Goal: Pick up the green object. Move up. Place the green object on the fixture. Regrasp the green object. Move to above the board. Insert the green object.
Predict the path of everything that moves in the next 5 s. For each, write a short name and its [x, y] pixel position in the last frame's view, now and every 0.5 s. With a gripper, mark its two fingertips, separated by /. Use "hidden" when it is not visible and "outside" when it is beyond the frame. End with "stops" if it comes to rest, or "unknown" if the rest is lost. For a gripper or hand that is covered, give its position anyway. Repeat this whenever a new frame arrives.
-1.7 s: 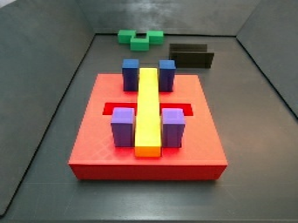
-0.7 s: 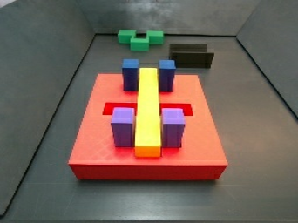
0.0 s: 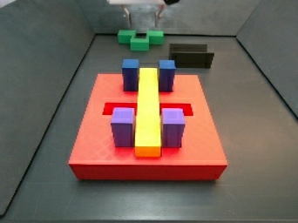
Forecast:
green arch-shaped block: [140, 40] [140, 40] [140, 40] [140, 40] [141, 40] [142, 41] [142, 41] [145, 38] [151, 31] [157, 23] [166, 16]
gripper: [155, 25]/[130, 25] [154, 37]/[130, 37] [153, 44]/[130, 43] [153, 44]/[130, 44] [146, 44]/[135, 44] [148, 45]/[137, 45] [148, 44]/[137, 44] [146, 44]/[135, 44] [147, 31]/[135, 31] [162, 26]/[150, 28] [173, 10]/[161, 11]

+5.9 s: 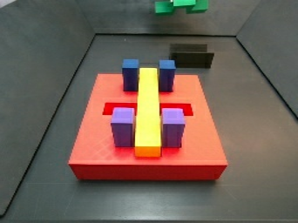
green arch-shaped block: [182, 4] [190, 14] [197, 24] [205, 34] [202, 38] [199, 42] [197, 45] [196, 47] stops
gripper: outside/[177, 1] [201, 3]/[187, 5] [209, 16]/[194, 17] [216, 28]/[202, 29] [214, 33]/[199, 34] [209, 38]/[195, 38] [216, 38]/[186, 40] [217, 33]/[186, 35] [217, 21]/[184, 21] [219, 32]/[185, 27] [221, 40]/[185, 35]

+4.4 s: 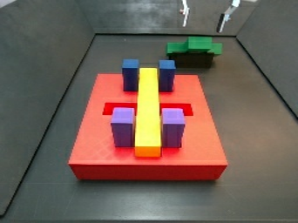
gripper: [218, 30]/[185, 25] [220, 38]/[185, 33] [225, 43]/[187, 39] [227, 28]/[189, 27] [229, 14]/[190, 15] [231, 16]/[191, 13] [229, 26]/[194, 24] [222, 39]/[191, 37] [219, 36]/[188, 35] [215, 43]/[185, 41] [212, 45]/[183, 43]

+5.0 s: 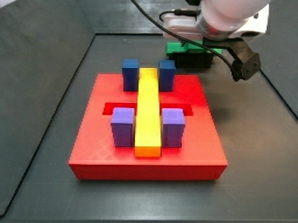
green arch-shaped block: [195, 47] [194, 46] [193, 46] [192, 46] [193, 41] [197, 24] hidden hidden hidden hidden hidden
gripper: [212, 45]/[183, 43] [210, 46]/[181, 44] [201, 45]/[188, 44] [201, 45]/[188, 44] [200, 46]/[187, 45] [207, 13]/[193, 12] outside outside outside outside outside

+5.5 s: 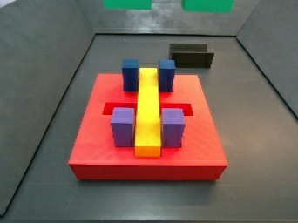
green arch-shaped block: [169, 1] [161, 23] [153, 46] [145, 62] [142, 67] [151, 67] [149, 69] [152, 75] [155, 76] [148, 78] [150, 82]
gripper: outside outside [170, 23]/[143, 22] [157, 46]/[131, 46] [156, 50]/[131, 50] [164, 50]/[139, 50] [162, 53]/[137, 51] [163, 60]/[138, 58] [167, 62]/[143, 60] [159, 64]/[136, 62] [162, 69]/[140, 67]

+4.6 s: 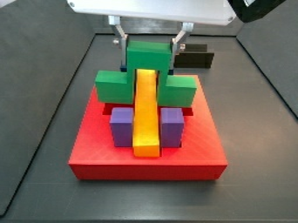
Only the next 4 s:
green arch-shaped block: [147, 79] [151, 83] [149, 85] [149, 88] [151, 89] stops
gripper: [159, 64]/[136, 62] [163, 70]/[140, 68] [162, 72]/[139, 70] [162, 76]/[139, 74] [164, 77]/[142, 74] stops

